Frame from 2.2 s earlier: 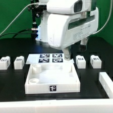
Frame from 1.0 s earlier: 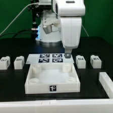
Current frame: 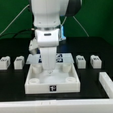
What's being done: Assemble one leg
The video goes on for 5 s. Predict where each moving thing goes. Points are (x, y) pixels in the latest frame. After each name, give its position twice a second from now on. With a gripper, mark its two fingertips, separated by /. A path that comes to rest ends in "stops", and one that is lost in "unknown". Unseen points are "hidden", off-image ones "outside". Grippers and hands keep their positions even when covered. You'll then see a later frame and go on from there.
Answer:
white square tabletop: (52, 79) (53, 80) (53, 81) (53, 81) (66, 86) (76, 89) (80, 89) stops
gripper: (50, 72)/(49, 64) (50, 73)/(50, 67) (50, 70)/(50, 69) (50, 70)/(50, 69) (59, 73)/(59, 72) (73, 76)/(73, 75) (73, 77)/(73, 74) (74, 81)/(71, 71) (73, 81)/(71, 71) (75, 67)/(78, 59) (81, 60)/(96, 55)

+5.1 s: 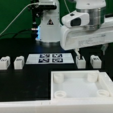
white table leg with tags: (96, 62) (96, 62) (96, 62) (96, 62) (96, 62) (96, 62) (97, 61) (97, 61) (97, 61) (100, 54) (105, 39)
gripper: (82, 59)/(98, 55) (89, 57)/(107, 55) (94, 54)/(111, 54) (93, 56)/(109, 55) (93, 59)/(109, 59) (92, 62)/(108, 61) (92, 62)/(106, 62) (96, 62)/(103, 62) (96, 62)/(103, 62) (98, 56)/(106, 56) (98, 39)/(107, 38)

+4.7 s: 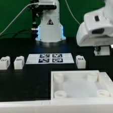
white table leg with tags: (102, 49) (106, 32) (105, 36) (102, 38) (101, 44) (101, 52) (102, 67) (103, 71) (104, 73) (105, 76) (106, 79)
gripper: (99, 51)/(107, 50) (101, 29)/(110, 29) (105, 31)/outside (96, 30)/(107, 28) (97, 29)/(109, 28) (95, 45)/(107, 43) (96, 62)/(107, 60) (97, 66)/(108, 64) (98, 66)/(108, 64) (98, 69)/(109, 67) (99, 73)/(109, 71)

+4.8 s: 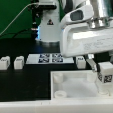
white table leg with tags: (106, 78) (105, 81) (104, 81) stops
gripper: (99, 71)/(110, 69) (99, 76)/(109, 74) (98, 75)/(109, 74) (92, 77)/outside (92, 77)/outside (93, 74)/outside (93, 75)/outside (92, 80)/outside (98, 78)/(109, 76) (97, 77)/(109, 78) (98, 75)/(106, 79)

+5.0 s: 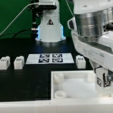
gripper: (98, 75)/(106, 79) (102, 74)/(108, 80) (97, 74)/outside (93, 78)/outside (98, 79)/(112, 78) (99, 78)/(110, 79) (104, 77)/(109, 82) (108, 76)/(109, 83) (100, 74)/outside (95, 77)/outside (99, 78)/outside

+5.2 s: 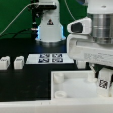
gripper: (100, 78)/(112, 80) (102, 77)/(110, 82) (105, 78)/(109, 84) (96, 78)/outside (92, 81)/outside (95, 82)/(112, 81) (99, 81)/(110, 82) (101, 79)/(107, 84) (103, 79)/(107, 85) (100, 76)/outside (94, 79)/outside

